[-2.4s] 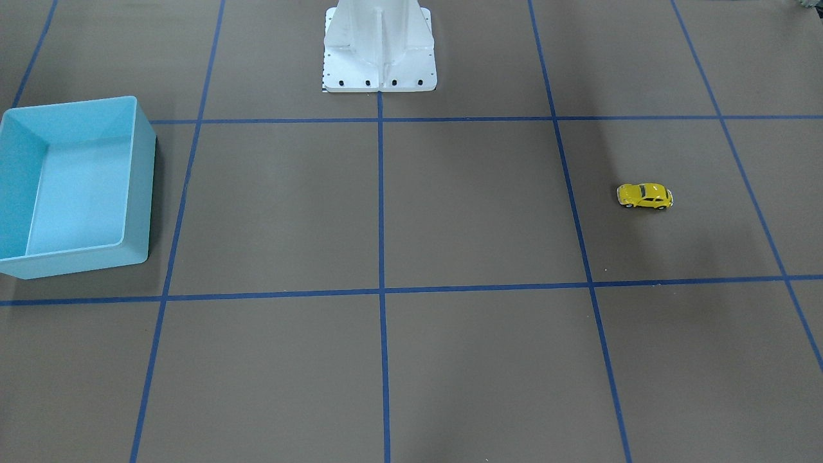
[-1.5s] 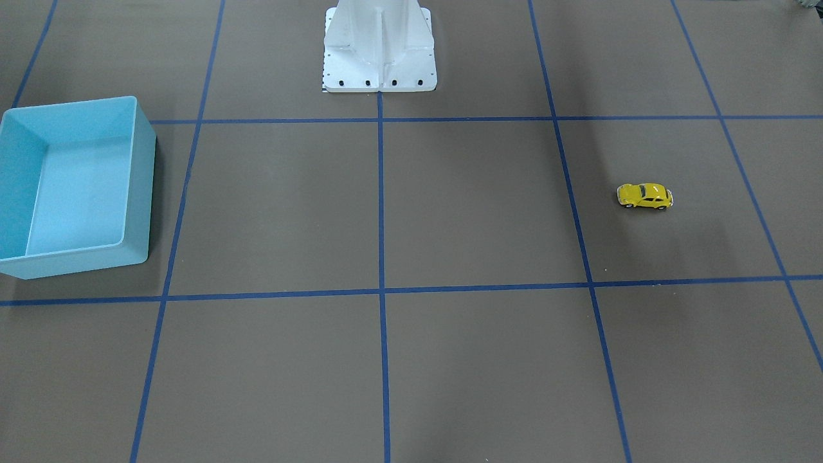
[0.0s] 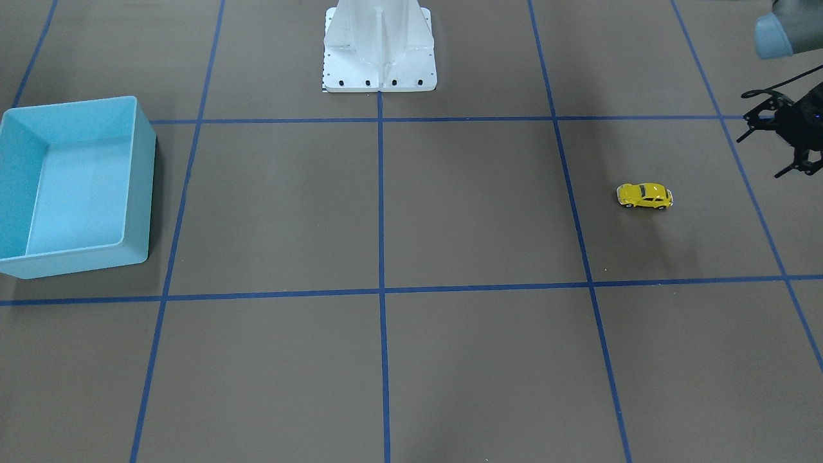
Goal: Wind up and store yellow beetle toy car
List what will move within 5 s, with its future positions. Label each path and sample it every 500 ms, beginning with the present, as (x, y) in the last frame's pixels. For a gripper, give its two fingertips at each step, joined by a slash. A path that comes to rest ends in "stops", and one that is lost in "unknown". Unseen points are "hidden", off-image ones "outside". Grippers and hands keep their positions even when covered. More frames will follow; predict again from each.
robot's left gripper: (761, 175)/(728, 142) (684, 173)/(666, 137) (675, 168)/(662, 134) (680, 178)/(668, 143) (682, 200)/(667, 165) (680, 212)/(665, 177) (672, 210)/(659, 176) (668, 207)/(656, 172) (664, 209)/(653, 174) (656, 210)/(647, 179) (648, 206)/(641, 181)

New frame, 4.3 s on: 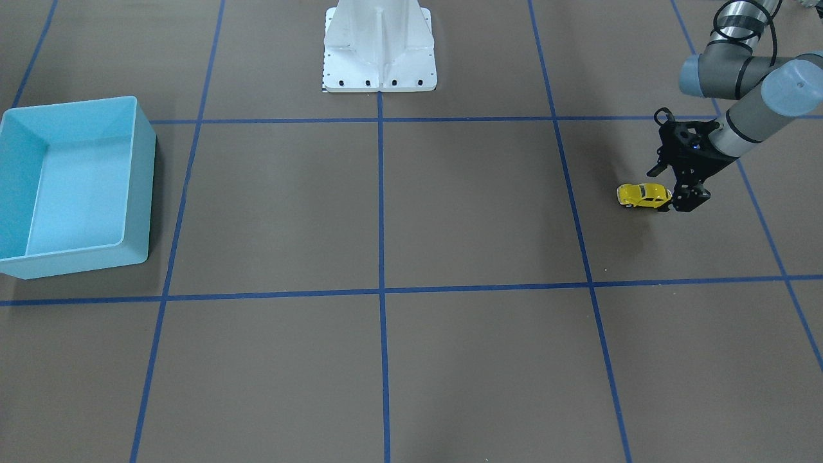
yellow beetle toy car: (644, 195) (644, 194) (643, 193) (623, 193) (600, 194) (593, 189) (587, 184) (585, 180) (594, 178) (603, 176) (582, 174)
robot's left gripper: (659, 210)/(649, 177) (651, 208)/(643, 179) (645, 203)/(641, 184) (634, 201)/(630, 185) (589, 203)/(586, 187) (563, 200)/(562, 184) (574, 194)/(572, 178) (587, 188)/(585, 172) (599, 184)/(596, 169) (608, 186)/(605, 170) (607, 187)/(604, 171)

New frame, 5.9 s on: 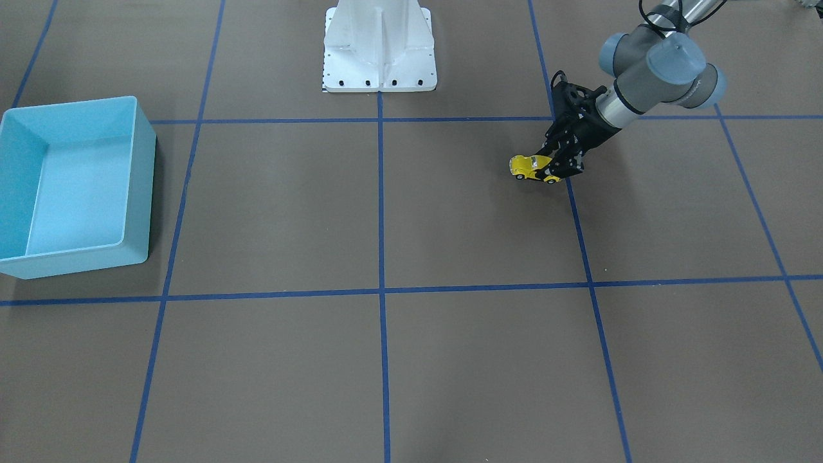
yellow beetle toy car: (536, 168) (536, 167) (542, 165) (555, 162) (560, 161) (558, 162) (555, 163) (457, 160) (339, 157) (272, 154) (237, 153)
robot's left gripper: (538, 177)/(536, 162) (536, 175)/(534, 159) (545, 172)/(543, 157) (556, 171)/(554, 156) (569, 170)/(566, 155) (577, 172)/(574, 157) (590, 178)/(583, 151) (610, 179)/(600, 148) (669, 187)/(649, 155) (768, 190)/(730, 162) outside/(817, 148)

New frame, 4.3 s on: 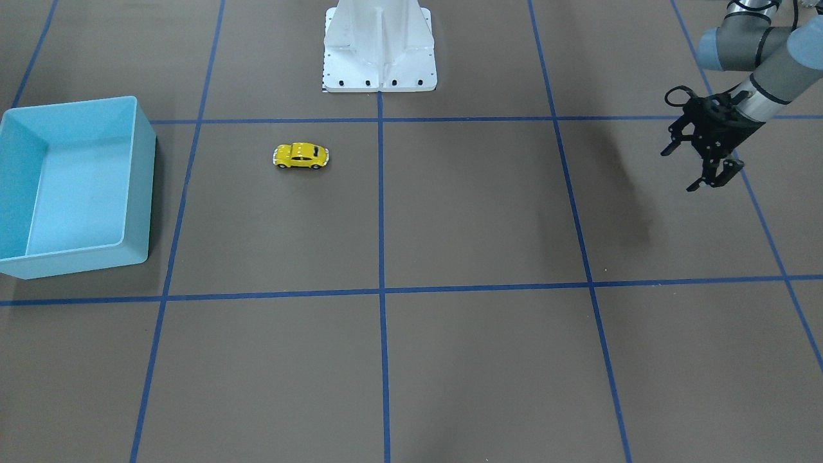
yellow beetle toy car: (301, 156) (242, 153) (231, 153) stops
robot's left gripper: (723, 193)/(693, 161) outside/(785, 156) outside outside outside outside outside outside outside stops
robot's right gripper: outside outside outside outside outside outside outside (80, 163)/(29, 204) (208, 123)/(186, 166) (243, 103)/(233, 140) (220, 111)/(214, 147)

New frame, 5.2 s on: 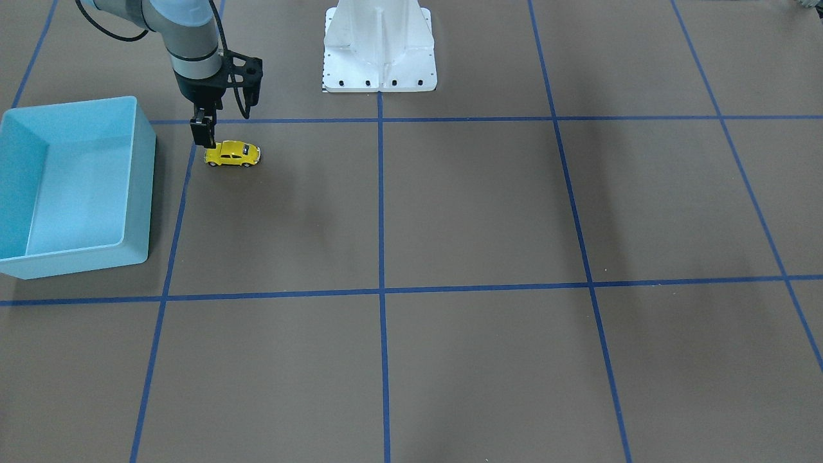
yellow beetle toy car: (231, 153) (231, 153) (232, 153) (234, 153) (238, 158) (223, 159) (174, 167) (110, 180) (91, 189) (88, 198) (86, 203)
robot's right gripper: (215, 117)/(210, 153) (212, 134)/(205, 168) (222, 136)/(217, 170) (224, 144)/(219, 178) (226, 154)/(222, 178) (214, 154)/(210, 174) (167, 165)/(155, 185) (86, 170)/(65, 191) (42, 168)/(20, 189) (46, 160)/(10, 193) (33, 160)/outside

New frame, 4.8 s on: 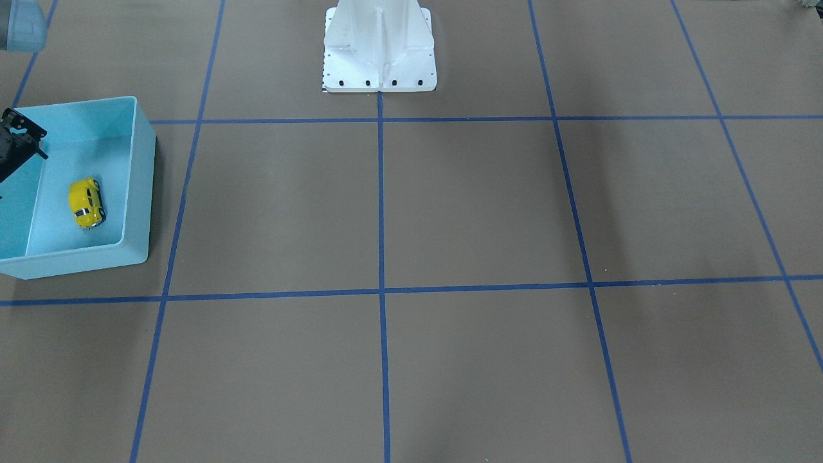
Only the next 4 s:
robot's right gripper: (44, 158)/(2, 195) outside outside outside outside outside outside outside outside

